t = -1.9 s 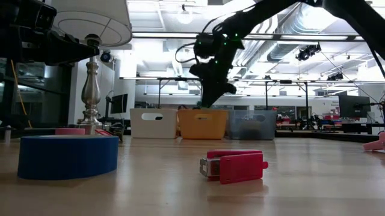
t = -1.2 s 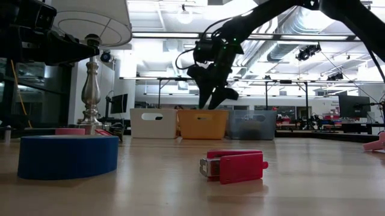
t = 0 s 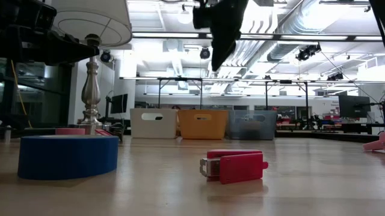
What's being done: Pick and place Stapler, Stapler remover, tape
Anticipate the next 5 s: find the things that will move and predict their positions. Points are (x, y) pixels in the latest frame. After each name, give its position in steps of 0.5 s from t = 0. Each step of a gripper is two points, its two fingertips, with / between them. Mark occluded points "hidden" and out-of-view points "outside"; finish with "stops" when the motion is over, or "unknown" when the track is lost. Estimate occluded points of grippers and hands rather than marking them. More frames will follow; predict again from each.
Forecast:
red mini stapler: (234, 166) (234, 166) (234, 166) (234, 166) (234, 166) (233, 166) (217, 118) (210, 81) (209, 83) (209, 97) (209, 107)
robot's right gripper: (215, 66)/(215, 71) (239, 73)/(233, 79) (264, 91)/(241, 99) (247, 130)/(218, 130) (248, 172)/(215, 163) (243, 179)/(222, 171) (218, 137)/(211, 137) (211, 78)/(208, 79) (207, 86)/(206, 86) (211, 99)/(213, 100) (205, 107)/(209, 110)

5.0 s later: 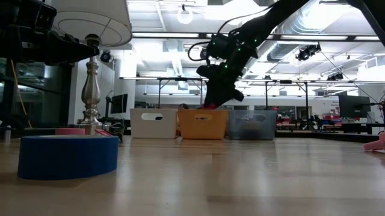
pink staple remover: (378, 143) (378, 143) (378, 143) (378, 143) (378, 143) (378, 143) (378, 143) (379, 144) (382, 144) (379, 145) (344, 138)
robot's right gripper: (205, 107)/(209, 110) (201, 101)/(211, 107) (242, 90)/(253, 95) (298, 101)/(314, 107) (345, 119)/(365, 123) (371, 136)/outside outside (384, 147)/outside outside outside (348, 139)/(346, 141)

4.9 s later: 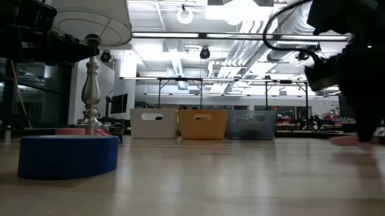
pink staple remover: (356, 141) (295, 124) (238, 74) (229, 65) (198, 55) (157, 44) (149, 36) (145, 31) (146, 32) stops
robot's left gripper: (98, 54)/(94, 54) (98, 54)/(94, 54) (99, 53)/(95, 55) (102, 46)/(101, 48) (102, 39)/(101, 39) (106, 38)/(106, 34) (121, 34)/(121, 24) (140, 34)/(143, 25) (147, 30)/(151, 22) (149, 26)/(151, 22) (149, 27)/(151, 23)
robot's right gripper: (364, 142)/(364, 144) (301, 126)/(297, 127) (243, 78)/(242, 77) (232, 69)/(232, 68) (201, 59)/(202, 59) (159, 47)/(161, 49) (147, 32)/(148, 36) stops

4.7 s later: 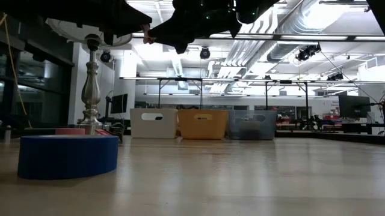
pink staple remover: (147, 34) (147, 34) (147, 35) (144, 43) (145, 69) (148, 93) hidden hidden hidden hidden hidden
robot's left gripper: (149, 26)/(151, 22) (149, 27)/(151, 23) (149, 27)/(151, 24) (146, 33)/(148, 31) (144, 59)/(147, 58) (148, 89)/(151, 89) (160, 106)/(163, 107) (158, 103)/(162, 105) (163, 91)/(167, 91) (154, 63)/(155, 62) (145, 48)/(140, 46)
robot's right gripper: (148, 32)/(148, 36) (148, 32)/(148, 36) (150, 34)/(150, 38) (154, 40)/(154, 47) (190, 83)/(195, 88) (223, 97)/(228, 100) (241, 92)/(247, 93) (272, 87)/(278, 87) (295, 87)/(304, 92) (334, 95)/(347, 104) (371, 94)/outside

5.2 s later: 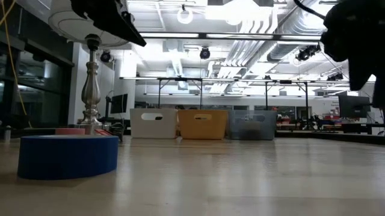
teal staple remover: hidden hidden hidden hidden hidden hidden hidden hidden (197, 23) (188, 17) (178, 9)
robot's left gripper: (144, 45)/(138, 43) (142, 41)/(134, 36) (141, 39)/(131, 34) (141, 39)/(131, 35) (142, 39)/(131, 35) (142, 39)/(131, 35) (145, 35)/(135, 31) (156, 14)/(145, 9) outside outside outside
robot's right gripper: (355, 93)/(377, 108) outside outside outside outside outside outside (279, 89)/(279, 88) (207, 39)/(207, 39) (183, 17)/(184, 17) (169, 6)/(171, 7)

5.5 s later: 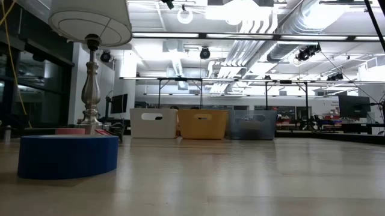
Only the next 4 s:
teal staple remover: (168, 2) (167, 1) (167, 1) (161, 24) (156, 47) (156, 86) (150, 108) (153, 113) hidden
robot's left gripper: outside outside outside (159, 4)/(158, 4) (157, 43)/(157, 44) (157, 85)/(158, 86) (150, 107)/(154, 108) (151, 109)/(158, 109) (151, 107)/(161, 108)
robot's right gripper: (165, 2)/(167, 2) outside outside (174, 5)/(183, 7) (224, 32)/(233, 28) (248, 36)/(258, 35) (275, 54)/(285, 54) (277, 61)/(284, 60) (275, 63)/(281, 62)

